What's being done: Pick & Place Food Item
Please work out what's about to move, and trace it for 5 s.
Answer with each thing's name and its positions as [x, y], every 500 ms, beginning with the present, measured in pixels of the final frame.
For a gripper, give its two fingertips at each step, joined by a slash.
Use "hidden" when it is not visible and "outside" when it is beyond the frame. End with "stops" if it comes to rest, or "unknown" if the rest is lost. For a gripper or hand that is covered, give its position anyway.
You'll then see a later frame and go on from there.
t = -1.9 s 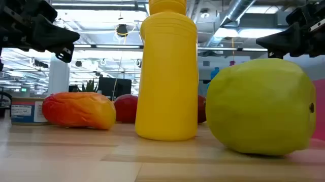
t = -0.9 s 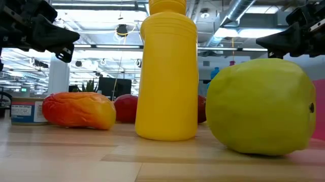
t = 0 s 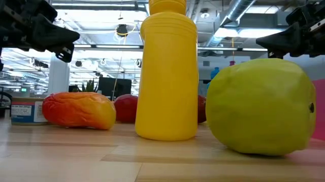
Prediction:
robot's left gripper: [80, 37]/[79, 37] [81, 27]/[80, 27] [81, 20]/[81, 20] [83, 23]/[80, 19] [88, 29]/[75, 15] [88, 38]/[75, 24] [86, 40]/[72, 24] [86, 42]/[72, 26] [85, 45]/[72, 30] stops
robot's right gripper: [256, 43]/[256, 43] [256, 40]/[256, 40] [253, 34]/[253, 34] [248, 44]/[246, 47] [231, 39]/[234, 45] [220, 40]/[225, 40] [231, 54]/[235, 56] [229, 58]/[233, 61] [229, 68]/[234, 72] [230, 71]/[234, 73] [229, 70]/[231, 71]

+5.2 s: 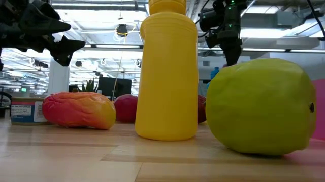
purple bottle: [230, 90] [233, 84] [222, 60] [202, 58] [197, 78] [197, 90] [196, 92] stops
robot's left gripper: [85, 45]/[72, 31] [85, 48]/[71, 33] [85, 47]/[71, 33] [85, 47]/[71, 33] [85, 54]/[72, 40] [85, 56]/[73, 42] stops
robot's right gripper: [229, 69]/[231, 70] [234, 60]/[235, 61] [226, 34]/[226, 37] [206, 34]/[207, 37] [199, 58]/[200, 59] [198, 68]/[198, 69] [198, 67]/[197, 69] [194, 63]/[194, 65] [196, 48]/[198, 51] [207, 57]/[214, 60] [203, 55]/[213, 61]

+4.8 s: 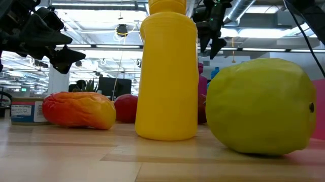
blue bottle: [217, 93] [217, 93] [217, 93] hidden hidden hidden hidden hidden hidden hidden [214, 59]
robot's left gripper: [85, 58]/[73, 44] [85, 58]/[73, 44] [85, 58]/[73, 44] [85, 59]/[73, 45] [84, 61]/[72, 47] [84, 61]/[72, 47] [84, 61]/[72, 47] [83, 63]/[71, 49] [83, 63]/[71, 49] [83, 62]/[71, 48] [93, 41]/[83, 28]
robot's right gripper: [202, 53]/[211, 59] [214, 69]/[223, 71] [212, 73]/[221, 76] [215, 74]/[224, 76] [209, 73]/[221, 76] [200, 86]/[213, 88] [208, 87]/[222, 87] [213, 106]/[227, 106] [216, 111]/[228, 110] [221, 99]/[223, 99] [209, 55]/[211, 56]

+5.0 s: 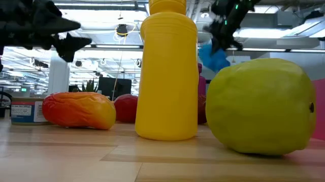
blue bottle: [214, 59] hidden [153, 14] [150, 18] [143, 24] [131, 41] [127, 48] [127, 49] [127, 47] [125, 43] [115, 33]
robot's left gripper: [93, 41]/[83, 28] [108, 25]/[104, 13] [134, 42]/[136, 31] [121, 17]/[121, 5] [115, 21]/[114, 10] [117, 27]/[115, 16] [119, 41]/[116, 32] [120, 42]/[117, 33] [123, 39]/[121, 29] [125, 50]/[122, 41] [128, 50]/[124, 39]
robot's right gripper: [209, 55]/[211, 56] [172, 9]/[173, 11] [148, 1]/[149, 4] [150, 26]/[151, 28] [147, 26]/[147, 28] [127, 39]/[128, 41] [126, 42]/[126, 43] [127, 43]/[127, 44] [125, 40]/[125, 41] [130, 44]/[130, 46] [122, 34]/[122, 35]

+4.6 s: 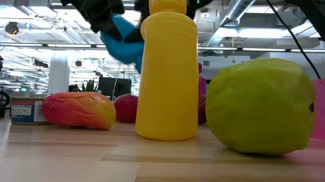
blue bottle: [124, 42] [113, 31] [102, 21] [92, 11] [88, 7] [84, 3] [84, 0] [90, 0] [95, 0] [99, 0] [106, 16]
robot's left gripper: [125, 53]/[122, 43] [128, 48]/[124, 38] [108, 35]/[104, 27] [91, 13]/[87, 4] outside outside outside outside outside outside [72, 8]/outside
robot's right gripper: [123, 36]/[123, 36] [122, 33]/[122, 34] [115, 18]/[115, 23] outside outside outside/[116, 5] outside/[117, 2] outside/[116, 2] outside outside [119, 15]/[119, 23]

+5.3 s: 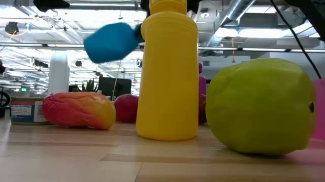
blue bottle: [116, 41] [143, 58] hidden [161, 76] [171, 79] [187, 85] [200, 89] [200, 90] stops
robot's left gripper: [72, 9]/outside [73, 15]/outside [76, 14]/outside [76, 13]/outside [76, 13]/outside [76, 13]/outside [76, 13]/outside [86, 18]/[80, 1] [140, 56]/[144, 49] [147, 54]/[151, 47] [148, 53]/[152, 45]
robot's right gripper: [136, 34]/[136, 40] [165, 46]/[165, 49] [176, 54]/[176, 56] [168, 48]/[169, 49] [188, 49]/[189, 49] [200, 59]/[202, 60] [203, 70]/[204, 71] [203, 74]/[204, 76] stops

